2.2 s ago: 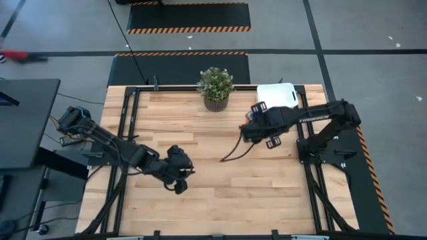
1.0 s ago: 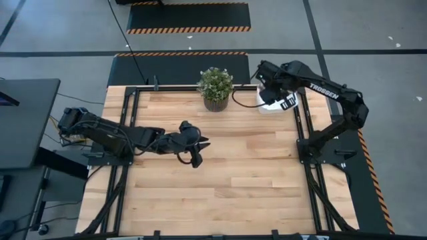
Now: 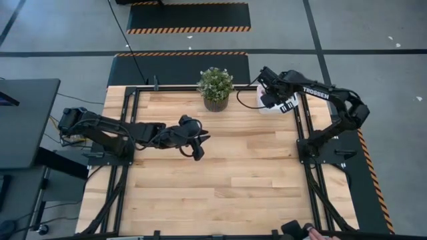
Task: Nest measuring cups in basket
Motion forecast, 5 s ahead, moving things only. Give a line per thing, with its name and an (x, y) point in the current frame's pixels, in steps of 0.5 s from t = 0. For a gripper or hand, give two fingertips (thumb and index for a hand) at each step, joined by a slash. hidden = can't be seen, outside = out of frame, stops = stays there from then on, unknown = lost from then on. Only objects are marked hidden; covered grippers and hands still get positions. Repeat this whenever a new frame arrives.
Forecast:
hand on the right: (307, 239)/(309, 229) (305, 239)/(305, 229) (303, 238)/(303, 228) (302, 238)/(302, 227) (301, 237)/(301, 226) (300, 238)/(299, 228) (299, 238)/(299, 227) (298, 239)/(299, 230) (298, 239)/(299, 233) (298, 239)/(300, 231) outside
robot's right gripper: (277, 99)/(274, 95) (274, 99)/(272, 95) (274, 101)/(271, 98) (275, 102)/(272, 98) (276, 102)/(273, 97) (276, 102)/(273, 97) (273, 102)/(270, 97) (274, 101)/(271, 96) (271, 105)/(269, 101) (271, 102)/(269, 97) (268, 102)/(267, 97)

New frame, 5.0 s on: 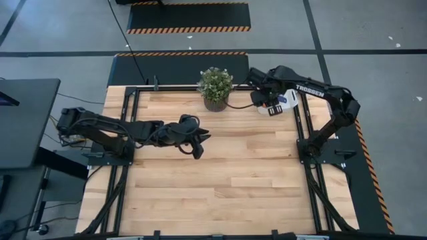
robot's left gripper: (209, 131)/(211, 135) (203, 130)/(205, 134) (195, 126)/(197, 130) (178, 123)/(178, 127) (149, 119)/(148, 124) (137, 121)/(137, 126) (144, 127)/(143, 132) (156, 139)/(155, 144) (165, 140)/(165, 144) stops
robot's right gripper: (268, 102)/(267, 97) (267, 105)/(266, 99) (272, 112)/(272, 105) (291, 117)/(288, 110) (313, 114)/(310, 107) (310, 121)/(307, 114) (293, 126)/(291, 120) (271, 135)/(269, 129) (262, 134)/(262, 128) (260, 131)/(261, 125) (260, 134)/(260, 129)

